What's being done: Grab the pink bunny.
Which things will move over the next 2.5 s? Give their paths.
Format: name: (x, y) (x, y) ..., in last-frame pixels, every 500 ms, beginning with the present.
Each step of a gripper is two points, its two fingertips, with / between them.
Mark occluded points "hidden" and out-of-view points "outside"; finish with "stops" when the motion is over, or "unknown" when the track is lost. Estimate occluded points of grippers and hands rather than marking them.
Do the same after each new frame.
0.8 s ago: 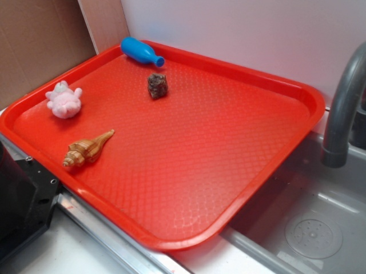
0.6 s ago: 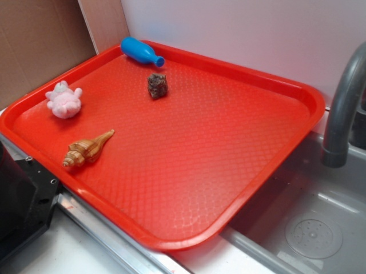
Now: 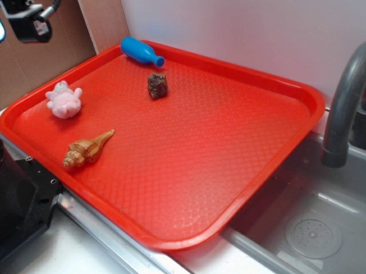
pink plush bunny: (64, 101) (64, 101) (63, 102) (51, 89) (49, 31) (80, 1)
robot's right gripper: outside/(37, 39) (27, 68)/(66, 57) (52, 103)/(89, 93) (63, 93)/(89, 92) (68, 37)/(94, 41) outside

